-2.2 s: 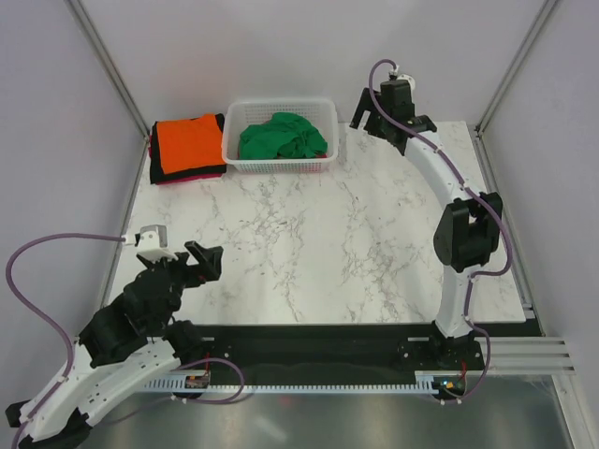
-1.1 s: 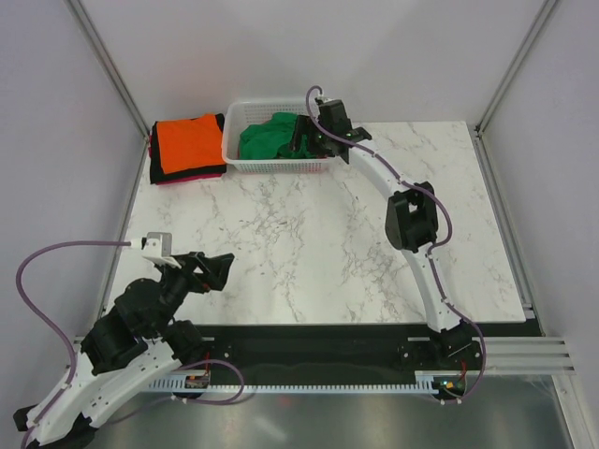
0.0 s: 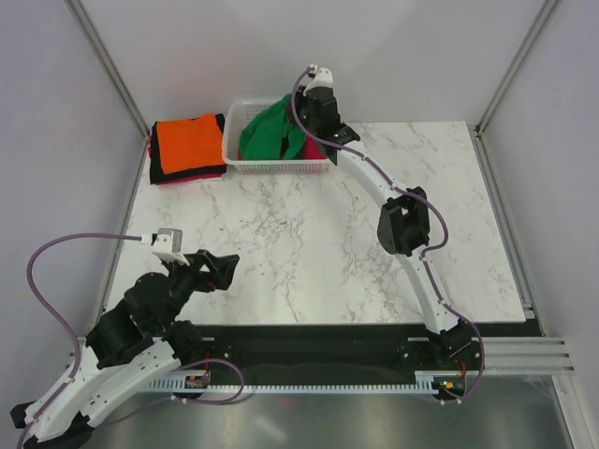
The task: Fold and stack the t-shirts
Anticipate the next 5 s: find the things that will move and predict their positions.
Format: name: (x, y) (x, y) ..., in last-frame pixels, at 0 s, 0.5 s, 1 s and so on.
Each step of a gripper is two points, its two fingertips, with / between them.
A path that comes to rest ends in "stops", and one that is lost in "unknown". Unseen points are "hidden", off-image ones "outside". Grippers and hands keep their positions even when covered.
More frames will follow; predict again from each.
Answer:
green t-shirt: (272, 132) (305, 138) (347, 222) (347, 222) (347, 222) (346, 223) (341, 224) (332, 224) (342, 241) (361, 279) (354, 296)
robot's left gripper: (210, 252)/(238, 254) (213, 253)/(241, 254) (245, 257)/(273, 260) (268, 257)/(294, 257) (279, 240)/(294, 238) (280, 238)/(280, 238) (259, 239)/(259, 239) (241, 215)/(241, 215) (174, 201)/(174, 201) (120, 252)/(120, 252) (207, 188)/(207, 188)
robot's right gripper: (288, 104)/(288, 104) (334, 53)/(344, 55) (397, 241)/(426, 256) (389, 253)/(417, 267) (385, 261)/(412, 273) (379, 272)/(400, 280) (377, 264)/(380, 266) (399, 224)/(399, 224) (493, 184)/(493, 184) outside (432, 153)/(448, 156)

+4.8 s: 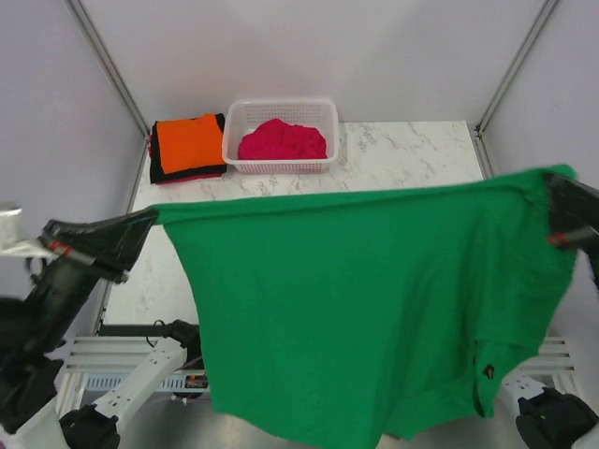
green t-shirt: (360, 297) (343, 293) (339, 288) (340, 283) (332, 253) (331, 245) (331, 244) (331, 244) (331, 244) (329, 240) (324, 229)
robot's left gripper: (156, 205)/(156, 205) (207, 216)/(231, 207) (229, 238)/(248, 231) (257, 250)/(274, 241) (235, 222)/(249, 212) (226, 221)/(241, 209) (208, 258)/(224, 244) (219, 305)/(237, 291) (217, 308)/(228, 297) (222, 298)/(222, 297) (223, 292)/(223, 292)
robot's right gripper: (547, 166)/(547, 166) (408, 179)/(443, 184) (389, 227)/(420, 233) (380, 217)/(408, 224) (372, 181)/(398, 187) (377, 174)/(401, 184) (366, 214)/(397, 218) (384, 259)/(414, 269) (378, 264)/(408, 274) (378, 262)/(407, 272) (369, 219)/(397, 226)

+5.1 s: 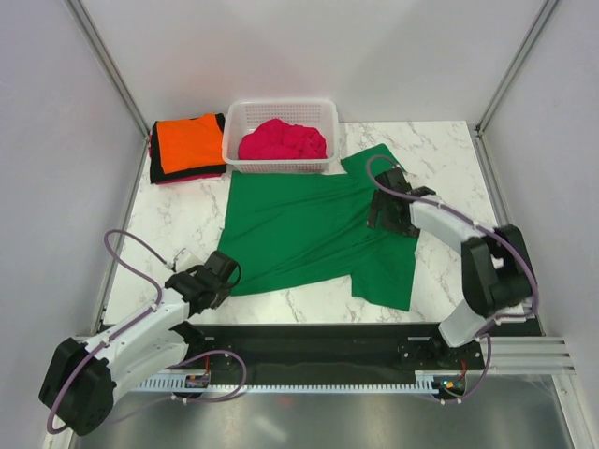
green t-shirt: (322, 226) (322, 226) (322, 228) (325, 232) (330, 234) (327, 226) (330, 222) stops
robot's left gripper: (223, 291)/(223, 291) (223, 290)/(223, 290) (223, 290)/(223, 290) (229, 277)/(229, 277) (227, 274)/(227, 274) (224, 256)/(224, 256) (230, 241)/(230, 241) (216, 230)/(238, 215) (217, 282)/(237, 265) (224, 269)/(238, 255) (222, 219)/(222, 219)
robot's right gripper: (376, 227)/(405, 234) (388, 281)/(415, 291) (392, 295)/(392, 295) (396, 287)/(396, 287) (411, 290)/(411, 290) (402, 253)/(402, 253) (405, 228)/(405, 228) (403, 199)/(428, 209) (417, 259)/(436, 271) (417, 264)/(428, 271) (431, 220)/(431, 220)

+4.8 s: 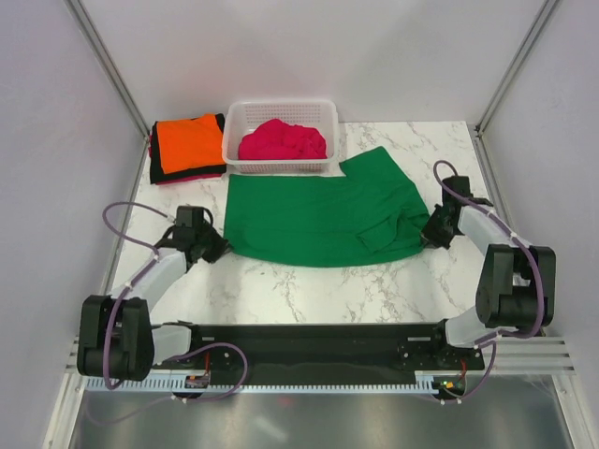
green t-shirt: (330, 215) (328, 232) (326, 240) stops
robot's left gripper: (230, 247)/(230, 247) (222, 263)/(222, 263) (222, 276)/(222, 276) (194, 270)/(208, 251) (193, 255)/(210, 244) (193, 252)/(209, 243) (193, 252)/(208, 243) (201, 238)/(218, 229) (214, 214)/(227, 207) (212, 199)/(224, 192) (220, 203)/(223, 201)
robot's right gripper: (423, 244)/(423, 244) (425, 267)/(425, 267) (415, 271)/(421, 277) (408, 252)/(431, 272) (376, 172)/(397, 184) (369, 158)/(387, 165) (372, 166)/(378, 168) (370, 173)/(370, 173) (364, 172)/(364, 172) (361, 180)/(361, 180) (361, 177)/(361, 177)

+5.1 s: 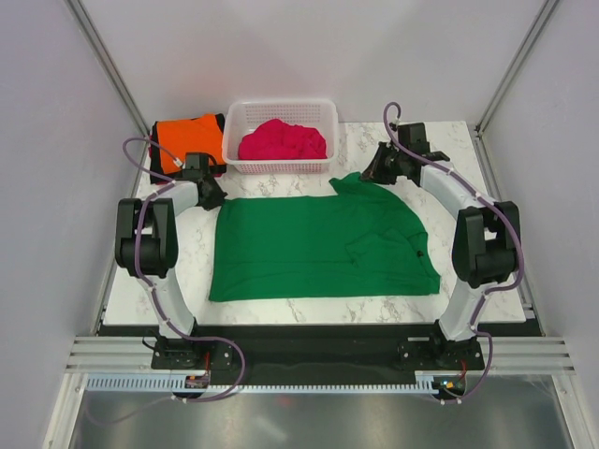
green t-shirt: (326, 244) (324, 248) (321, 256) (323, 262) (324, 264) (324, 264) (326, 255) (339, 243) (354, 243) stops
robot's left gripper: (223, 202)/(223, 202) (221, 201)/(221, 201) (218, 218)/(218, 218) (215, 227)/(215, 227) (191, 243)/(209, 230) (198, 237)/(216, 225) (245, 251)/(264, 245) (277, 274)/(293, 269) (331, 293)/(350, 288) (299, 275)/(321, 273) (274, 299)/(295, 297)
robot's right gripper: (362, 178)/(362, 178) (373, 190)/(373, 190) (396, 216)/(396, 216) (408, 237)/(408, 237) (411, 249)/(424, 257) (383, 240)/(405, 256) (374, 239)/(393, 259) (377, 175)/(394, 194) (374, 141)/(393, 156) (373, 188)/(399, 200) (352, 315)/(368, 318)

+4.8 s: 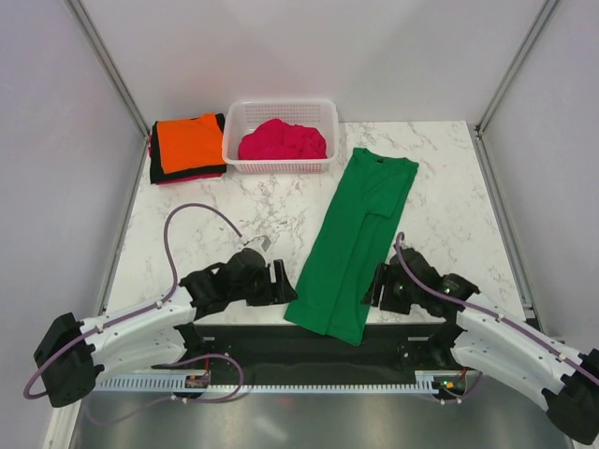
green t-shirt: (354, 243) (354, 243) (354, 243) (357, 238) (362, 222) (363, 215) stops
robot's left gripper: (275, 297)/(296, 295) (276, 306)/(294, 303) (286, 308)/(297, 306) (296, 301)/(296, 301) (313, 248)/(313, 248) (326, 212)/(326, 212) (330, 200)/(330, 200) (330, 202)/(333, 201) (315, 190)/(328, 185) (280, 234)/(293, 230) (271, 246)/(285, 244)
robot's right gripper: (361, 301)/(379, 306) (346, 331)/(362, 333) (350, 333)/(358, 334) (353, 326)/(353, 326) (369, 272)/(369, 272) (384, 250)/(384, 250) (387, 230)/(387, 230) (388, 231)/(389, 231) (376, 201)/(398, 210) (340, 230)/(361, 233) (363, 178)/(385, 182)

